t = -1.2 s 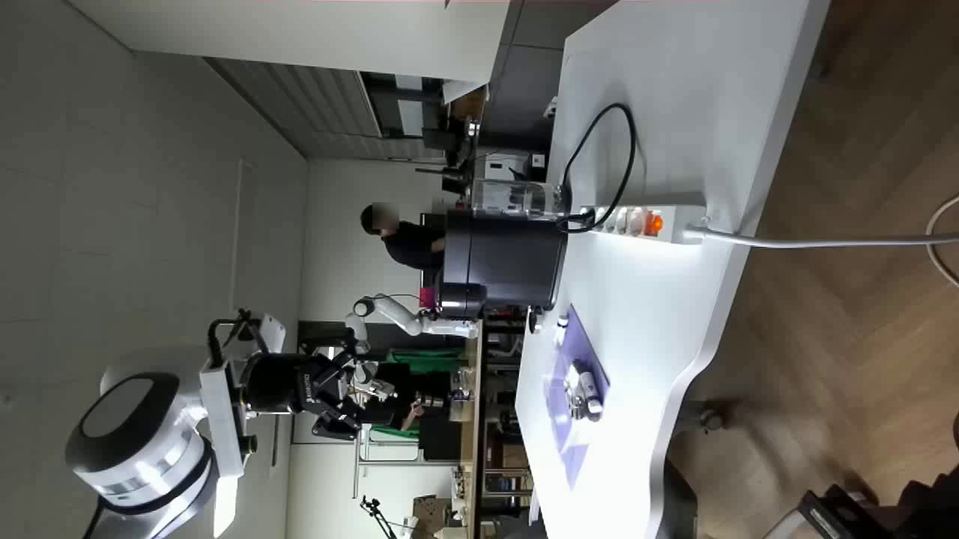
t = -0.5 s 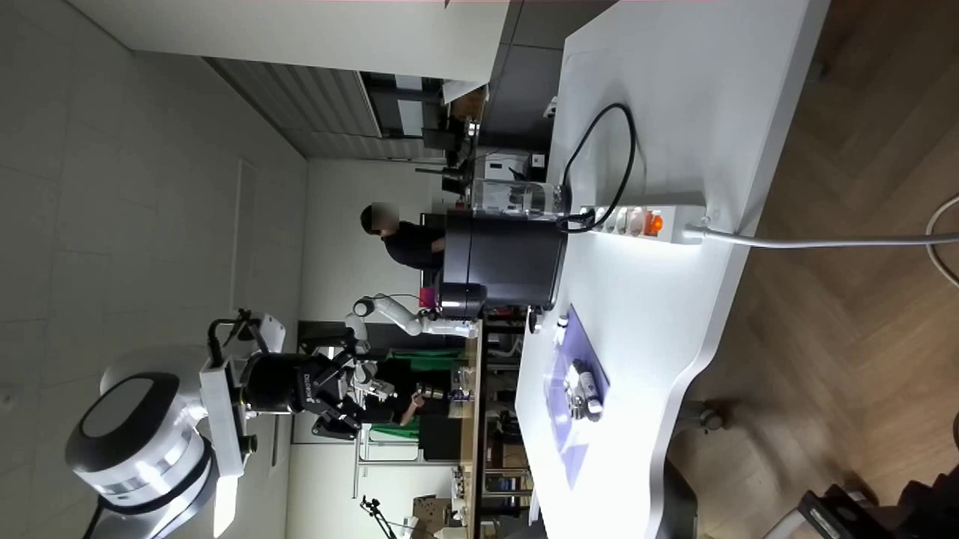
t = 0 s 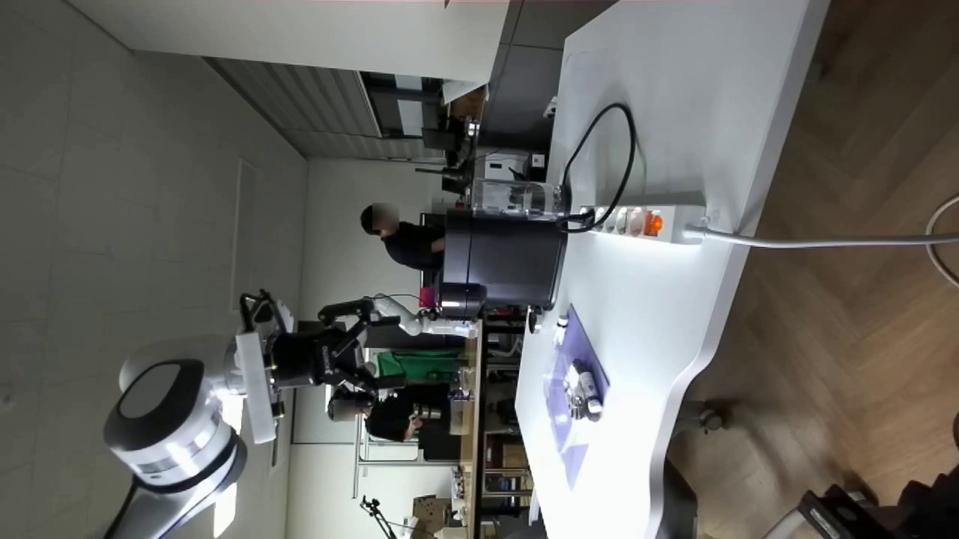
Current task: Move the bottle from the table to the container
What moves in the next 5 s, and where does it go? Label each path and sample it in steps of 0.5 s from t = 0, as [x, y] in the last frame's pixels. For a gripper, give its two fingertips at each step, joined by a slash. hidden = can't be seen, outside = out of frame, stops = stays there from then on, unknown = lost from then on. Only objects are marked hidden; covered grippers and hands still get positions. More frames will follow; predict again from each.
small white bottle: [560, 331] [560, 331] [560, 331] [560, 331] [560, 331] [560, 331] [560, 331] [560, 331] [560, 331] [550, 329] [536, 327]
gripper: [398, 321]/[404, 378] [455, 282]/[459, 332] [467, 283]/[470, 330] [466, 283]/[469, 330] [480, 284]/[482, 328] [508, 301]/[515, 334] [520, 335]/[529, 361] [533, 325]/[544, 348] [550, 325]/[562, 348] [558, 327]/[567, 344] [555, 324]/[558, 331]

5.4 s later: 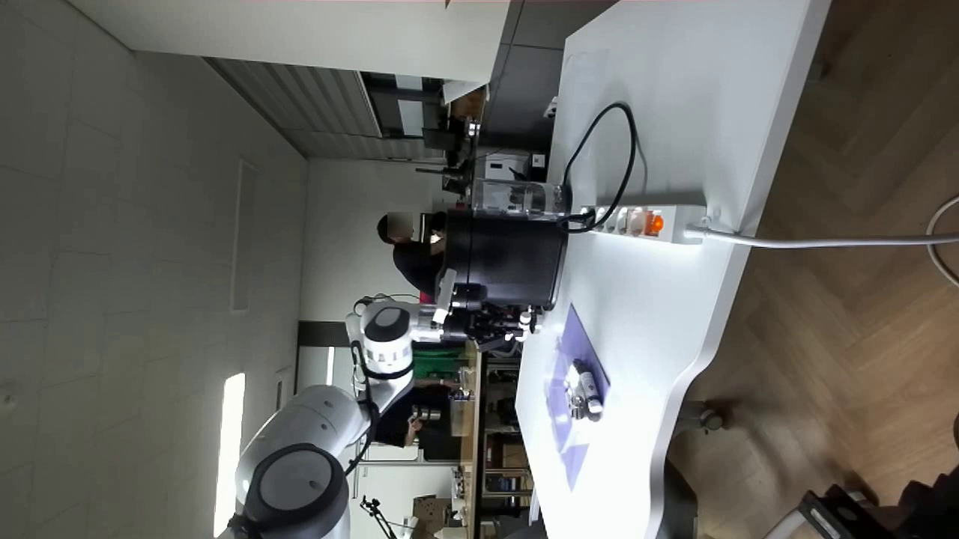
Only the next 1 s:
small white bottle: [524, 325] [485, 343] [508, 371]
gripper: [522, 323]/[522, 331] [486, 339]/[482, 348] [510, 368]/[506, 376]

